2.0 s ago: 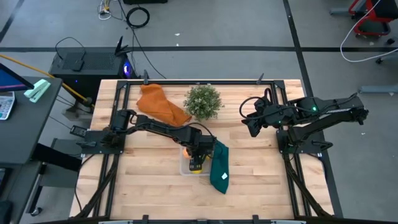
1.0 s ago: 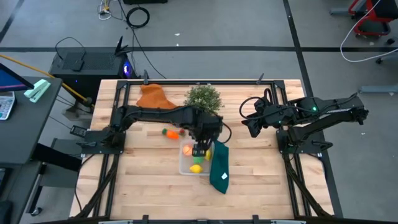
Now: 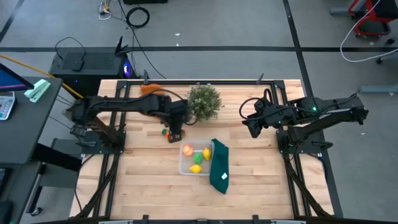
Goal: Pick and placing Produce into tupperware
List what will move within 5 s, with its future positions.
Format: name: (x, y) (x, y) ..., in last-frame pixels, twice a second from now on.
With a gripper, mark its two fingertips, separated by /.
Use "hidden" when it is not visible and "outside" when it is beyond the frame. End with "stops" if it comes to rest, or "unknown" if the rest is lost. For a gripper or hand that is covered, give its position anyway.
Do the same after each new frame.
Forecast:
robot's left gripper: (180, 124)/(181, 132) (169, 128)/(169, 134) (171, 126)/(171, 132) (170, 125)/(171, 131) (171, 124)/(171, 134) (172, 126)/(172, 136) (171, 129)/(171, 140) (171, 132)/(171, 143) (172, 133)/(172, 141) (172, 134)/(172, 140) (177, 128)/(177, 135)

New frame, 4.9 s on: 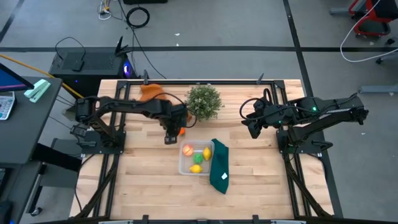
orange toy carrot: (177, 130) (186, 136) (192, 145) (197, 148) (200, 147) (200, 148) (196, 149) stops
pink toy peach: (188, 150) (188, 150) hidden hidden (188, 152) (188, 156) (188, 160) stops
robot's left gripper: (177, 129)/(177, 136) (185, 133)/(185, 140) (192, 145)/(192, 152) (199, 145)/(199, 152) (199, 147)/(199, 154) (200, 145)/(200, 154) (198, 144)/(198, 153) (183, 122)/(187, 129) (176, 124)/(183, 127) (178, 122)/(186, 126) (177, 126)/(188, 132)

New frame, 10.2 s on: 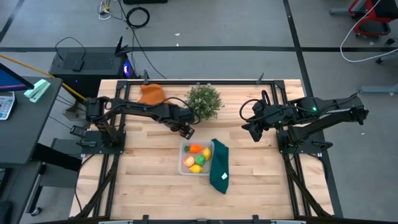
robot's left gripper: (177, 126)/(186, 132) (178, 127)/(187, 133) (179, 128)/(187, 132) (181, 129)/(186, 131) (181, 129)/(186, 132) (181, 127)/(186, 130) (187, 141)/(191, 144) (197, 148)/(199, 152) (196, 152)/(198, 156) (195, 152)/(198, 160) (198, 148)/(201, 156)

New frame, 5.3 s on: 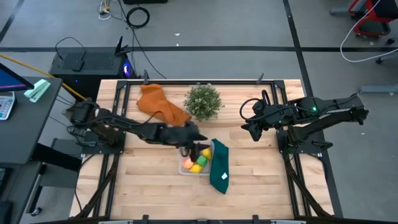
robot's left gripper: (207, 139)/(209, 146) (193, 125)/(193, 128) (172, 114)/(172, 117) (163, 113)/(163, 114) (154, 111)/(154, 111) (146, 107)/(146, 107) (145, 108)/(145, 108) (151, 113)/(151, 113) (154, 118)/(154, 118) stops
robot's right gripper: (241, 127)/(245, 122) (246, 124)/(249, 120) (268, 108)/(268, 106) (273, 106)/(273, 106) (280, 102)/(280, 102) (280, 102)/(280, 102) (280, 102)/(280, 102) (280, 102)/(280, 102) (280, 102)/(280, 102) (281, 105)/(281, 105) (287, 107)/(287, 107)

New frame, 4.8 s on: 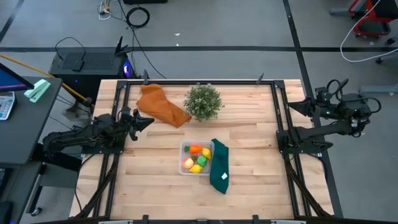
robot's right gripper: (287, 104)/(287, 104) (283, 108)/(283, 108) (268, 115)/(268, 115) (259, 122)/(259, 122) (255, 130)/(255, 130) (251, 131)/(251, 131) stops

